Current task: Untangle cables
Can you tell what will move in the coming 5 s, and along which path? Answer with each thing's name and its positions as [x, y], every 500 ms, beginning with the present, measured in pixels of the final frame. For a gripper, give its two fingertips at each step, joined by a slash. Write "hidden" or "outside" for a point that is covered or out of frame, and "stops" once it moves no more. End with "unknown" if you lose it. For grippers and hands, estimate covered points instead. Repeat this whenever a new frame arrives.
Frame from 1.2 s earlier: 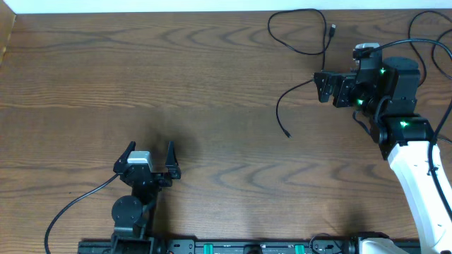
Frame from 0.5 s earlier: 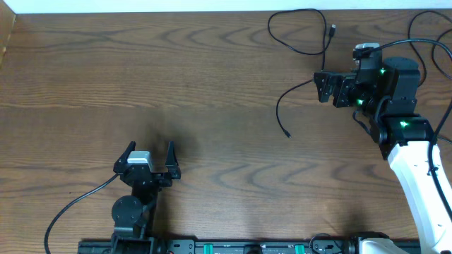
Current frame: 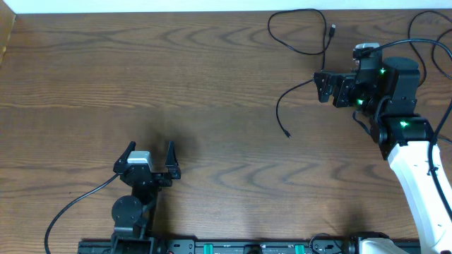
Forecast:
robot's right gripper: [315, 75]/[349, 74] [315, 75]/[349, 74] [314, 86]/[347, 85] [314, 118]/[346, 113] [314, 138]/[347, 131] [315, 148]/[348, 141] [331, 144]/[369, 141] [334, 144]/[373, 141] stops

